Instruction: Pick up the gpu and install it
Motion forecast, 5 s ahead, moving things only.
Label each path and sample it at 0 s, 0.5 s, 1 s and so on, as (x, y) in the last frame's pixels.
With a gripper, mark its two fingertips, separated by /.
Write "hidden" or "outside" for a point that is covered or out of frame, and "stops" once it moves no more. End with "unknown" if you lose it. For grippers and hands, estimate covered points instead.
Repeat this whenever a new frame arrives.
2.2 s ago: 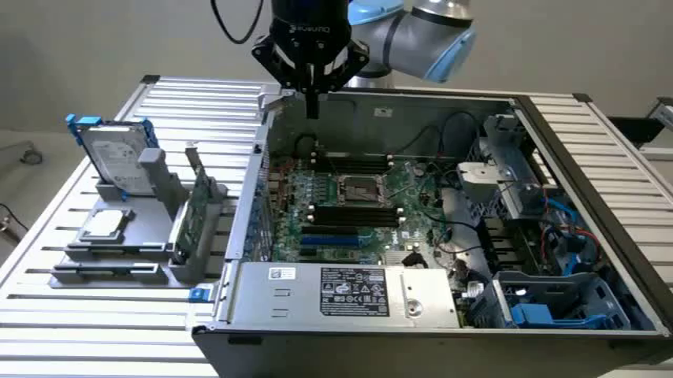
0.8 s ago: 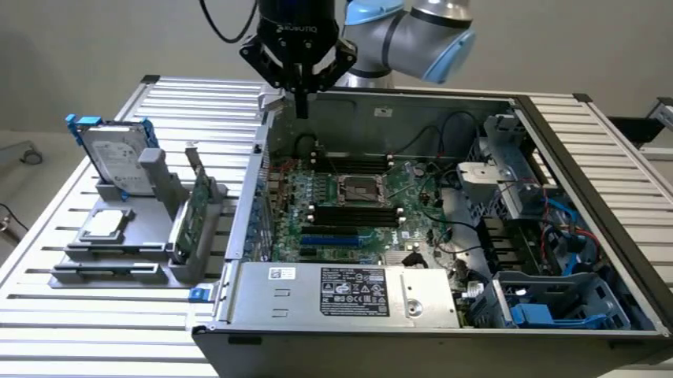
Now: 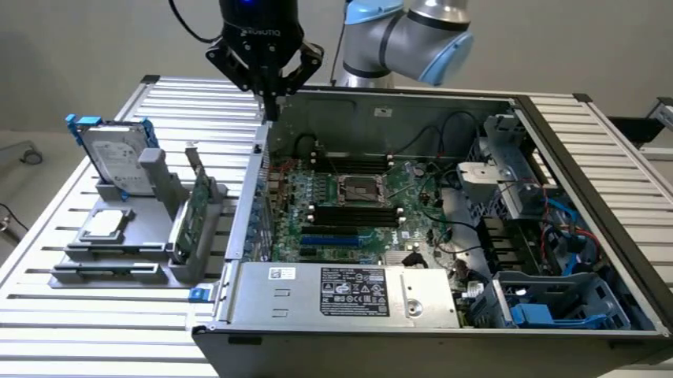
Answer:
gripper: (275, 117)/(275, 117) (257, 119)/(257, 119) (240, 122)/(239, 122) (222, 124)/(222, 124) (205, 127)/(204, 127) (187, 129)/(187, 129) (172, 132)/(171, 132) (171, 132)/(171, 132) (171, 132)/(171, 132) (171, 132)/(171, 132) (178, 132)/(165, 131)

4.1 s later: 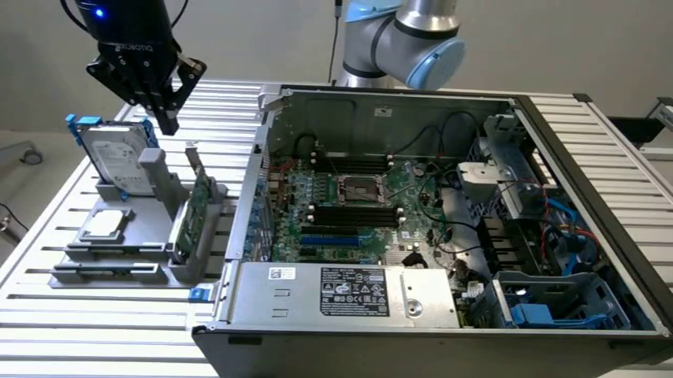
gripper: (171, 132)/(171, 132) (172, 132)/(171, 132) (179, 132)/(163, 131) (183, 137)/(158, 135) (182, 144)/(158, 142) (183, 151)/(158, 149) (184, 159)/(159, 157) (184, 166)/(160, 164) (185, 173)/(161, 171) (187, 179)/(163, 178) (188, 185)/(164, 184)

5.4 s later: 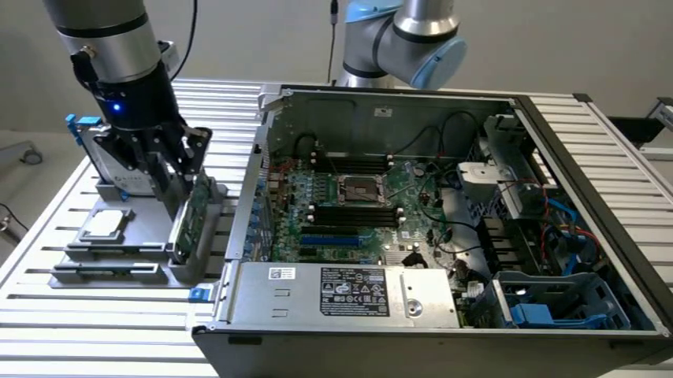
gripper: (189, 190)/(165, 189) (191, 194)/(167, 194) (192, 199)/(169, 199) (194, 203)/(171, 203) (195, 207)/(173, 207) stops

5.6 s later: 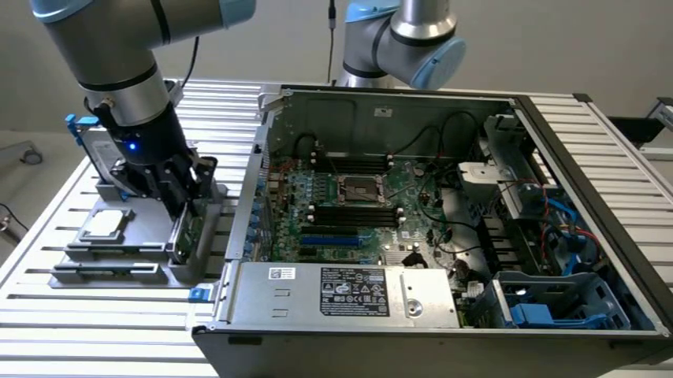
green graphics card: (190, 213) (189, 214) (189, 214) (188, 213) (187, 210) (183, 203) (180, 196) (176, 188) (172, 177) (176, 166) (180, 155)
gripper: (197, 212)/(176, 212) (193, 213)/(181, 213) (193, 213)/(182, 213) (192, 212)/(181, 212) (191, 207)/(180, 207) (188, 200)/(177, 200) (185, 191)/(174, 191) (181, 180)/(169, 180) (177, 168)/(165, 168) (180, 155)/(166, 155) (185, 142)/(172, 142)

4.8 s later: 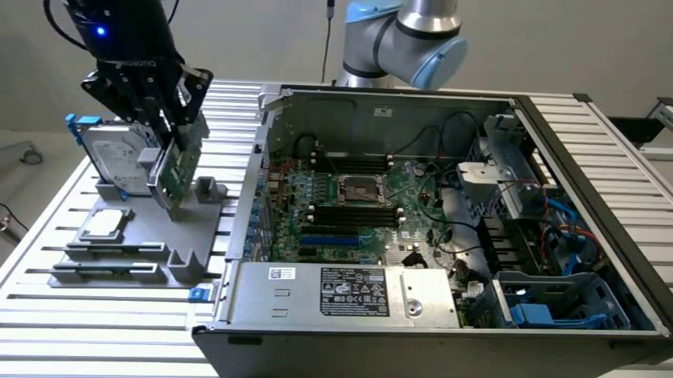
green graphics card: (178, 160) (184, 148) (193, 136) (206, 129) (222, 128) (239, 129) (257, 131) (276, 132) (297, 138) (318, 143) (336, 148)
gripper: (183, 147)/(170, 147) (189, 133)/(175, 133) (197, 118)/(183, 118) (212, 111)/(197, 111) (229, 111)/(214, 111) (247, 112)/(232, 111) (266, 112)/(251, 112) (286, 114)/(271, 113) (306, 119)/(291, 118) (325, 125)/(311, 124) (344, 132)/(331, 131)

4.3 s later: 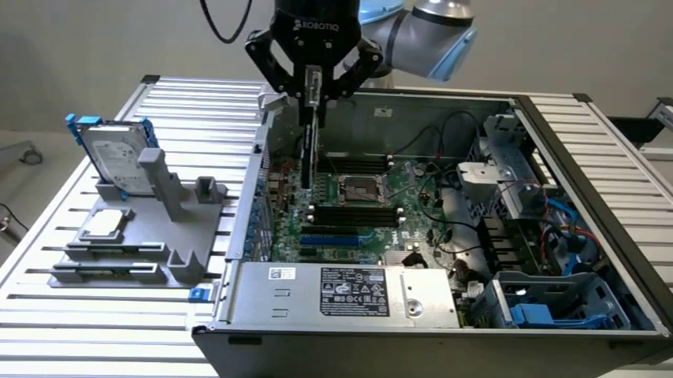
green graphics card: (310, 141) (329, 146) (347, 152) (366, 157) (373, 160) (373, 160) stops
gripper: (318, 122)/(303, 122) (337, 129)/(323, 128) (355, 136)/(342, 135) (373, 142)/(360, 141) (377, 145)/(364, 144) (377, 145)/(364, 144) (377, 145)/(364, 144) (377, 145)/(364, 144) (377, 145)/(364, 145) (376, 148)/(363, 147) (375, 150)/(363, 151)

